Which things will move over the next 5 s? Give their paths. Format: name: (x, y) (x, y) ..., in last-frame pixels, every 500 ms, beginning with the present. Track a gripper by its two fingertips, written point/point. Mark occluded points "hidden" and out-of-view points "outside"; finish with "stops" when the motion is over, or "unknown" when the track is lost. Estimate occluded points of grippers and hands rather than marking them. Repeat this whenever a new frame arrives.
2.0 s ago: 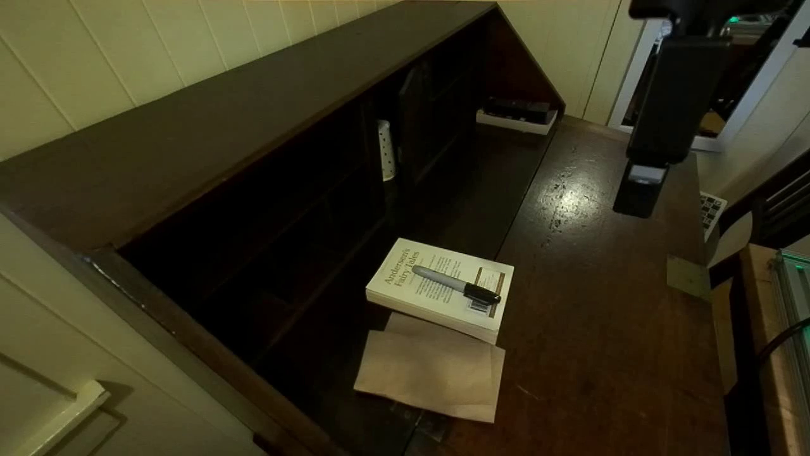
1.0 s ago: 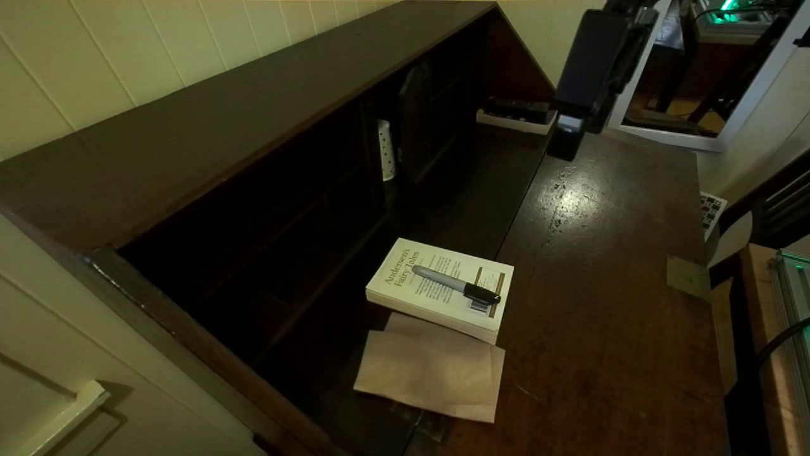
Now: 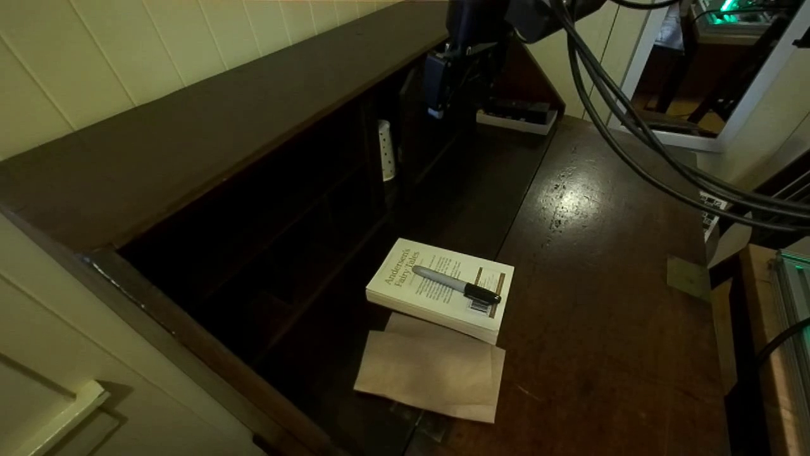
small dark wooden door: (413, 124) (413, 124) (413, 124) (413, 124) (413, 124) (413, 124) (415, 124) (425, 125) (437, 125) (448, 123) (453, 122)
gripper: (476, 104)/(439, 128) (471, 99)/(433, 123) (454, 94)/(413, 113) (453, 94)/(408, 108) (447, 102)/(402, 112) (436, 98)/(391, 103) (439, 104)/(394, 111) (459, 85)/(414, 101) (496, 65)/(455, 92) (525, 52)/(486, 84) (545, 43)/(506, 75)

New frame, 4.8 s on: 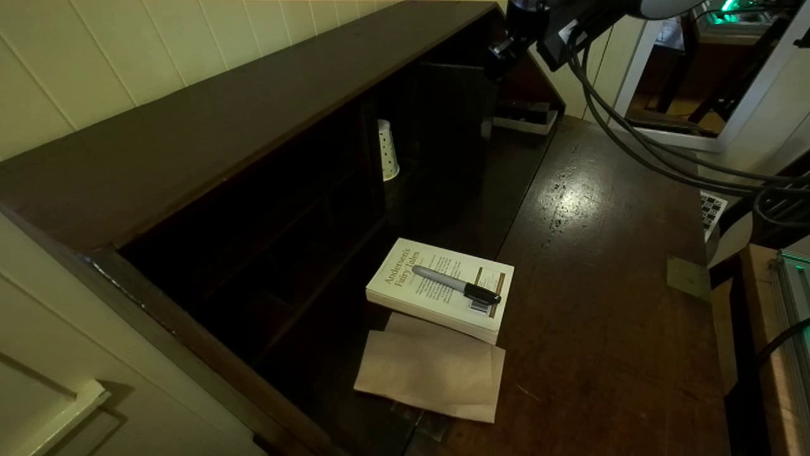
gripper: (539, 47)/(500, 80) (543, 42)/(503, 74) (535, 40)/(489, 69) (526, 65)/(477, 86) (496, 109)/(447, 115) (484, 121)/(438, 116) (481, 122)/(435, 115) (475, 126)/(431, 114) (459, 130)/(417, 115) (441, 131)/(401, 116) (423, 134)/(384, 118)

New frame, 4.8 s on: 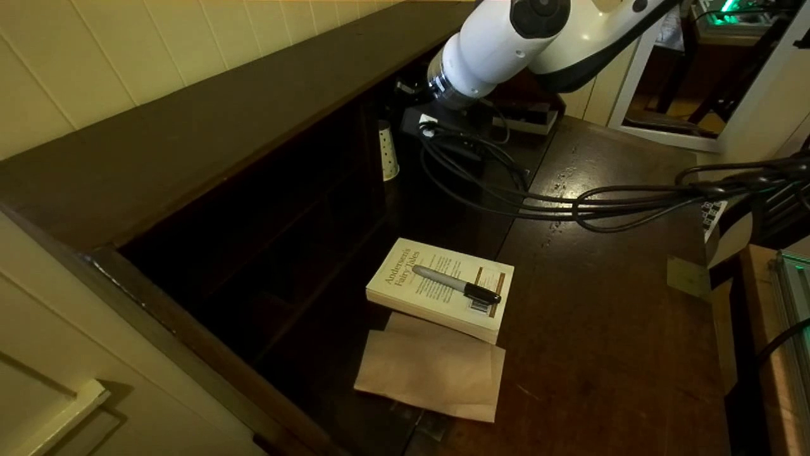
speckled paper cup: (382, 151) (382, 151) (382, 151) (382, 151) (382, 151) (382, 151) (383, 149) (386, 155) (393, 162) (416, 177) (439, 192)
gripper: (428, 130)/(389, 114) (418, 139)/(380, 122) (416, 145)/(379, 126) (416, 149)/(381, 127) (415, 144)/(381, 120) (418, 150)/(386, 128) (406, 140)/(390, 128) (406, 145)/(405, 144) (412, 149)/(412, 149) (432, 160)/(432, 160) (449, 170)/(449, 170)

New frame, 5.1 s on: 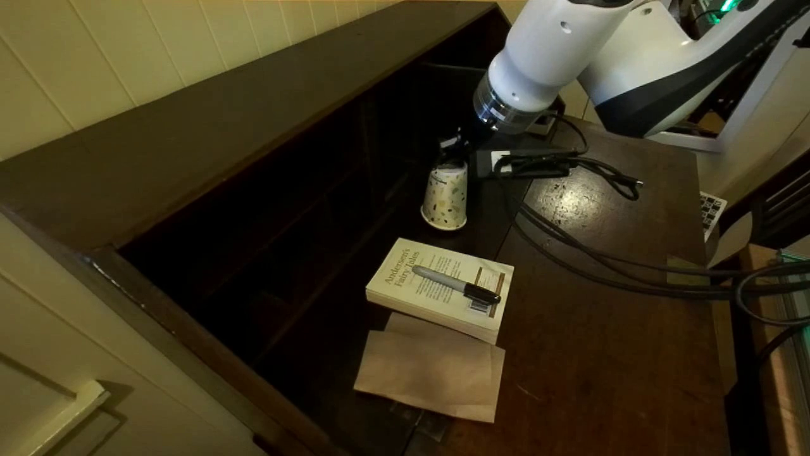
speckled paper cup: (445, 196) (448, 201) (450, 205) (454, 205) (452, 206) (452, 206) (451, 207) (443, 211) (436, 215) stops
gripper: (455, 172)/(455, 172) (478, 170)/(474, 171) (492, 138)/(464, 141) (504, 131)/(460, 134) (494, 142)/(450, 140) (478, 166)/(436, 164) (465, 189)/(422, 184) (453, 192)/(409, 188) (449, 184)/(405, 182) (442, 175)/(417, 175) (442, 169)/(424, 169)

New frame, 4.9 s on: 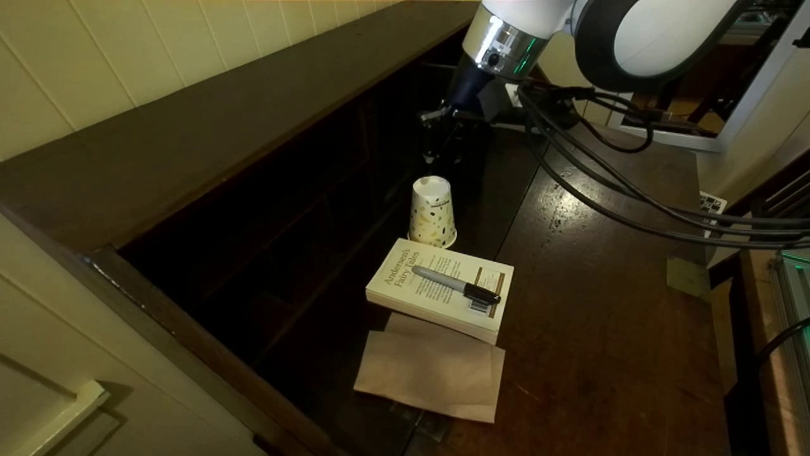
speckled paper cup: (432, 214) (432, 214) (431, 213) (431, 211) (430, 209) (442, 202) (454, 193) (471, 191) (468, 191) stops
gripper: (441, 171)/(426, 172) (459, 161)/(422, 163) (464, 164)/(430, 170) (454, 176)/(437, 181) (443, 176)/(441, 177) (451, 170)/(450, 171) (453, 157)/(452, 158) (462, 156)/(462, 157) (458, 158)/(458, 159) (438, 148)/(442, 173) (435, 128)/(435, 178)

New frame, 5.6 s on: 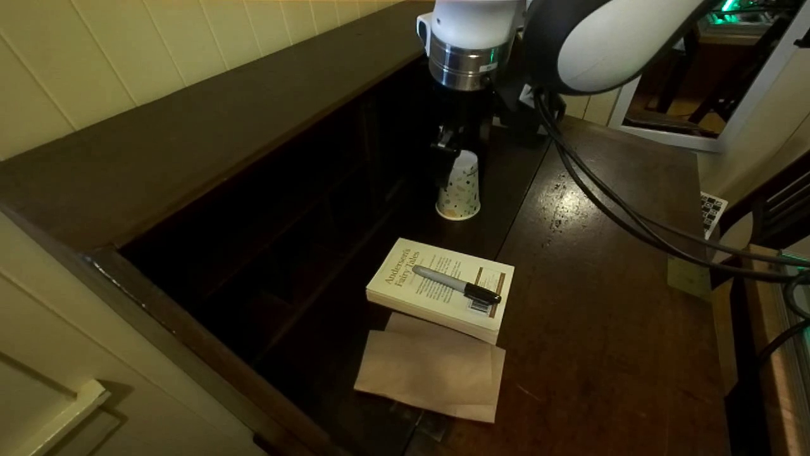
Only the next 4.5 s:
speckled paper cup: (459, 187) (459, 187) (459, 187) (457, 192) (456, 201) (453, 210) stops
gripper: (460, 145)/(440, 182) (468, 154)/(443, 186) (468, 160)/(442, 190) (463, 169)/(436, 197) (447, 191)/(419, 221) (439, 225)/(414, 262) (433, 198)/(405, 232) (453, 166)/(421, 189) (475, 169)/(441, 183) (484, 172)/(452, 179)

